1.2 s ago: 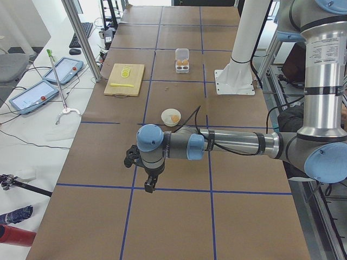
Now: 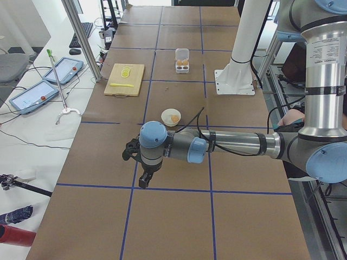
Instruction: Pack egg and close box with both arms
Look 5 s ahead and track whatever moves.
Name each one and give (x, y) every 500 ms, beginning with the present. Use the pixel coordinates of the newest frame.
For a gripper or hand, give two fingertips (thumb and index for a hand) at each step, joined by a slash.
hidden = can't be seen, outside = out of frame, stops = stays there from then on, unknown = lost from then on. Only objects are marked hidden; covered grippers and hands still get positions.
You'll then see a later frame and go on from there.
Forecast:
person's hand: outside outside outside outside outside (313, 121)/(307, 120) (310, 121)/(303, 120) (306, 120)/(299, 120) stops
robot's left gripper: (146, 184)/(156, 167) (138, 178)/(150, 162) (122, 163)/(138, 151) (120, 154)/(137, 143) (135, 141)/(149, 130) (151, 125)/(160, 114) (163, 119)/(169, 107) (167, 116)/(172, 106) (168, 117)/(172, 110) (169, 119)/(174, 112) (170, 121)/(174, 114)

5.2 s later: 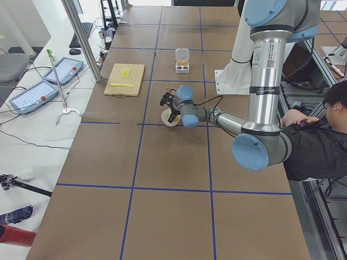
brown egg: (175, 118) (175, 118) (175, 118) (173, 117) (170, 115) (167, 114) (164, 104) (160, 85) (166, 73) (173, 63) (177, 62)
person's hand: (304, 121)/(296, 122) (299, 123)/(291, 124) (295, 124)/(286, 125) (293, 124)/(284, 124) (291, 122)/(283, 123) (290, 120)/(282, 122) (290, 119)/(282, 121) outside outside outside outside
robot's left gripper: (171, 121)/(175, 114) (172, 122)/(177, 115) (173, 122)/(177, 115) (173, 122)/(177, 116) (173, 121)/(177, 115) (166, 118)/(171, 113) (160, 106)/(165, 101) (157, 84)/(164, 80) (159, 67)/(165, 62) (170, 60)/(175, 54) (177, 64)/(181, 58)

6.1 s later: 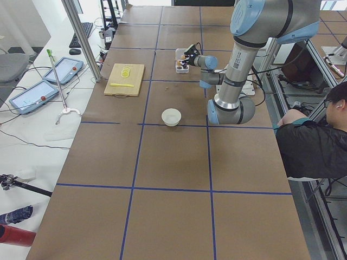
person's hand: outside outside outside outside (308, 101)/(300, 99) (306, 110)/(298, 111) (306, 116)/(299, 120) (309, 114)/(302, 118) stops
robot's left gripper: (180, 61)/(185, 57) (181, 64)/(185, 60) (181, 65)/(186, 61) (182, 64)/(186, 60) (182, 64)/(186, 60) (182, 64)/(187, 60) (182, 64)/(188, 59) (182, 63)/(188, 57) (180, 58)/(188, 51) (176, 60)/(185, 52) (160, 69)/(168, 61)

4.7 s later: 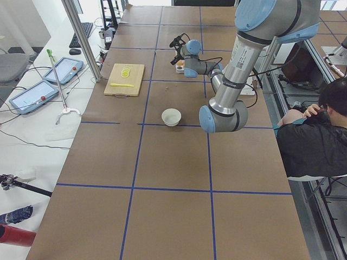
person's hand: (310, 114)/(303, 117) (310, 115)/(303, 117) (311, 115)/(304, 118) outside outside outside outside (303, 105)/(298, 105) outside outside outside
robot's left gripper: (172, 62)/(181, 54) (151, 72)/(160, 64) (132, 92)/(144, 85) (120, 144)/(134, 134) (140, 189)/(150, 170) (150, 194)/(155, 173) (148, 191)/(153, 170) (147, 189)/(153, 168) stops
robot's right gripper: (178, 3)/outside (178, 3)/outside (178, 3)/outside (177, 3)/outside (177, 4)/(176, 0) (177, 11)/(176, 8) (179, 26)/(179, 23) (181, 43)/(181, 40) (181, 54)/(181, 51) (180, 55)/(181, 52) (176, 53)/(178, 49)

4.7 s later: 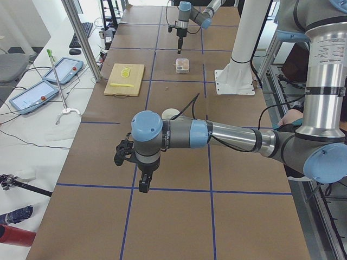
robot's left gripper: (146, 189)/(152, 168) (146, 188)/(153, 168) (148, 191)/(155, 171) (156, 197)/(162, 177) (156, 197)/(163, 177) (157, 199)/(163, 179) (155, 199)/(162, 179) (155, 200)/(162, 180) stops
robot's right gripper: (179, 54)/(180, 51) (175, 51)/(176, 46) (170, 40)/(170, 34) (168, 20)/(167, 14) (174, 8)/(173, 3) (179, 4)/outside stops

